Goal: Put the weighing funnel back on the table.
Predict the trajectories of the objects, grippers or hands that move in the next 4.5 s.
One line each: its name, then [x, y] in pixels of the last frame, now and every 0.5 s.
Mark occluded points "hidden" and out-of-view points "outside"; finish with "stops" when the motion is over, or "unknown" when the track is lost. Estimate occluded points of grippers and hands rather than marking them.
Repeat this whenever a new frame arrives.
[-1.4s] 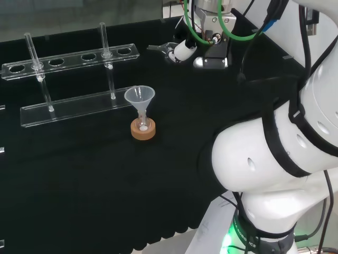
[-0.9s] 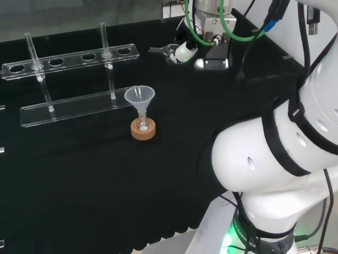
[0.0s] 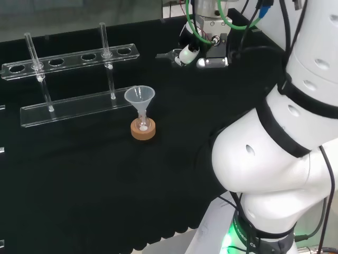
glass weighing funnel: [174, 56] [174, 59] [174, 66] [174, 75] [174, 83] [172, 87] [171, 89] stops
robot's hand: [182, 59] [182, 61] [181, 69] [180, 80] [179, 87] [177, 91] [177, 92] [178, 93] [177, 90] [174, 85]

